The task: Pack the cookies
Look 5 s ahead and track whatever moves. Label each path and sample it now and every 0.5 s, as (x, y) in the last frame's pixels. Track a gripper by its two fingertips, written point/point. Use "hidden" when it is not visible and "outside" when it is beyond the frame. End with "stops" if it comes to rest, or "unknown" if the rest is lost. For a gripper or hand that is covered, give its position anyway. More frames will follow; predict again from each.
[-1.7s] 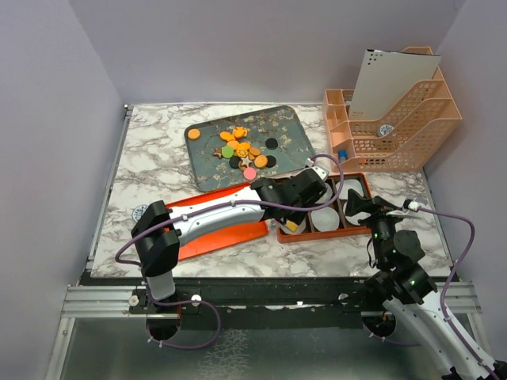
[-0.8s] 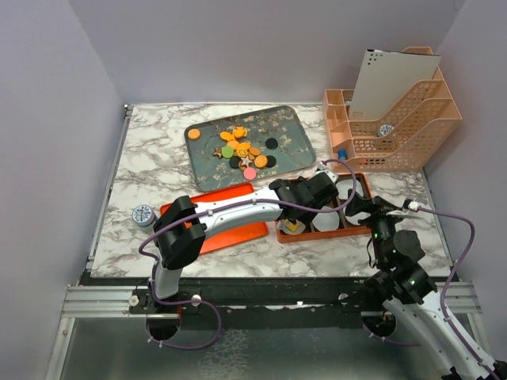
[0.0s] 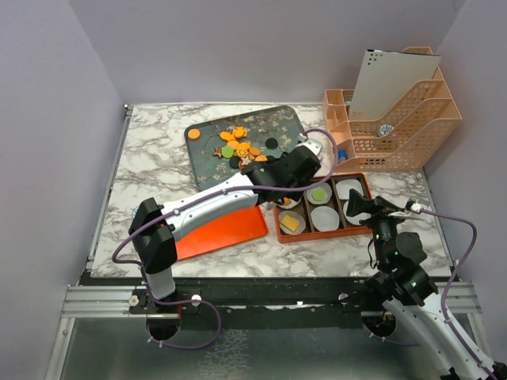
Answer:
metal tongs: (292, 186) (237, 156) (205, 145) (194, 145) (194, 147) (194, 148) (195, 149) (195, 144) (220, 151) (255, 181) (277, 203)
round orange cookie: (194, 134) hidden hidden hidden hidden hidden hidden hidden (237, 135) (276, 161) (302, 188)
robot's left gripper: (283, 181)/(296, 187) (230, 150)/(243, 152) (193, 146)/(206, 145) (188, 152)/(200, 150) (187, 152)/(199, 150) (187, 151)/(200, 149) (189, 153)/(200, 151) (192, 150)/(203, 148) (213, 158)/(225, 159) (249, 182)/(260, 187) (277, 206)/(287, 215)

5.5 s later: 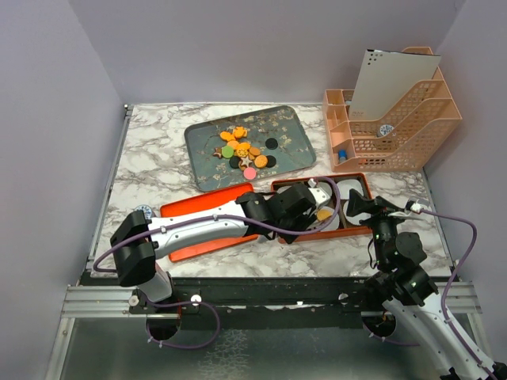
metal tongs: (297, 223) (302, 226) (303, 226) (300, 222) (263, 185) (227, 163) (220, 174) (224, 179) (226, 180) (225, 176) (220, 173)
robot's left gripper: (289, 223)/(297, 233) (293, 224)/(300, 234) (292, 221)/(301, 234) (290, 215)/(301, 227) (261, 177)/(272, 183) (216, 160)/(229, 162) (205, 178)/(218, 180) (208, 185)/(222, 187) (213, 183)/(228, 186) (213, 181)/(228, 183) (207, 176)/(221, 178)
robot's right gripper: (353, 189)/(377, 195) (353, 189)/(377, 195) (353, 189)/(377, 195) (351, 189)/(376, 196) (365, 185)/(390, 194) (371, 192)/(397, 202) stops

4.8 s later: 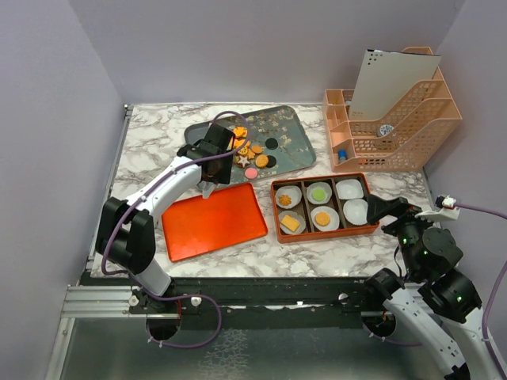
metal tongs: (223, 173) (224, 174) (232, 177) (238, 181) (234, 182) (230, 185) (225, 185) (223, 187) (222, 186) (238, 185) (271, 189)
star-shaped cookie: (243, 161) (244, 165) hidden hidden hidden hidden hidden hidden (232, 161) (252, 161) (292, 167)
robot's left gripper: (209, 177)/(223, 179) (210, 177)/(224, 179) (224, 180)/(238, 182) (226, 187)/(241, 189) (217, 184)/(230, 185) (218, 189)/(232, 190) (211, 190)/(226, 191) (213, 193)/(225, 194) (211, 192)/(223, 193) (224, 189)/(235, 190) (265, 186)/(276, 189)

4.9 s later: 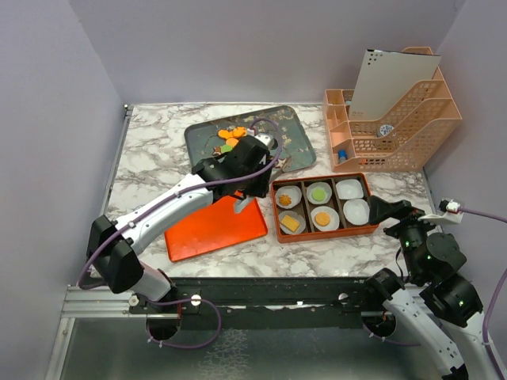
metal tongs: (262, 187) (305, 196) (325, 202) (329, 202) (328, 201) (318, 196) (270, 179) (232, 174) (234, 182) (237, 185) (237, 187)
star-shaped cookie: (282, 164) (329, 178) (349, 185) (353, 185) (354, 187) (350, 191) stops
robot's left gripper: (255, 186)/(267, 189) (298, 196)/(309, 201) (318, 200)/(328, 207) (323, 199)/(333, 206) (322, 197)/(335, 205) (315, 192)/(325, 198) (271, 180)/(282, 183) (225, 177)/(237, 179) (223, 183)/(237, 186) (226, 187)/(240, 191) (228, 188)/(239, 192)

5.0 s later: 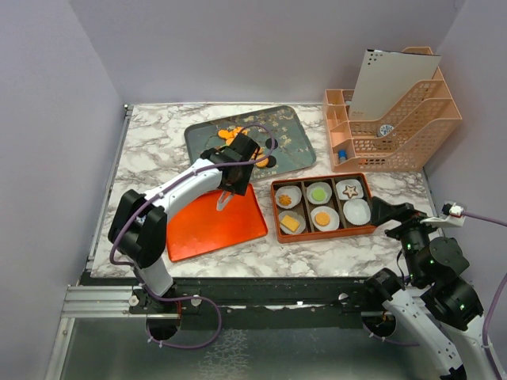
metal tongs: (237, 188) (235, 181) (252, 184) (292, 197) (323, 214) (332, 220) (332, 221) (329, 218) (310, 192) (223, 164) (173, 156)
round pink cookie: hidden hidden hidden (316, 178) (350, 200) (358, 210) stops
robot's left gripper: (228, 188)/(239, 192) (227, 183)/(238, 186) (248, 184)/(259, 188) (285, 196)/(295, 203) (320, 213)/(329, 221) (326, 220)/(335, 228) (326, 217)/(336, 227) (324, 215)/(333, 224) (299, 189)/(309, 195) (213, 161)/(223, 162) (166, 161)/(175, 159)

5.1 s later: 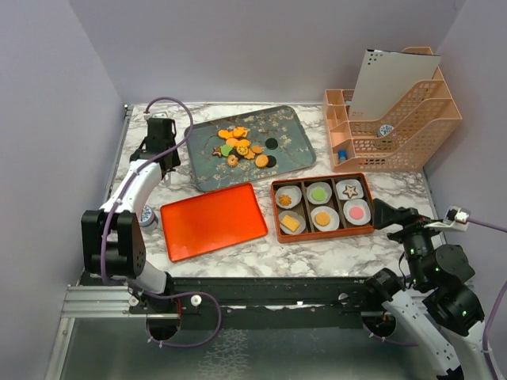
metal tongs: (165, 155) (164, 166) stops
orange tin lid: (214, 222) (214, 222) (214, 222) (214, 222) (214, 222) (214, 222) (215, 221) (218, 221) (219, 220) (227, 218) (231, 215)
robot's left gripper: (163, 161)/(171, 159) (160, 174)/(172, 171) (151, 168)/(173, 162) (160, 162)/(182, 153) (167, 199)/(186, 189) (158, 221)/(173, 209) (164, 228)/(175, 219) (169, 226)/(181, 218) (163, 228)/(176, 220) (177, 224)/(177, 224) (182, 213)/(182, 213)
robot's right gripper: (377, 198)/(400, 206) (376, 198)/(400, 205) (376, 198)/(399, 205) (372, 197)/(397, 204) (364, 196)/(390, 203) (365, 197)/(390, 203) (363, 198)/(388, 202) (361, 197)/(387, 201) (361, 198)/(387, 201) (328, 202)/(354, 196) (290, 220)/(308, 204)

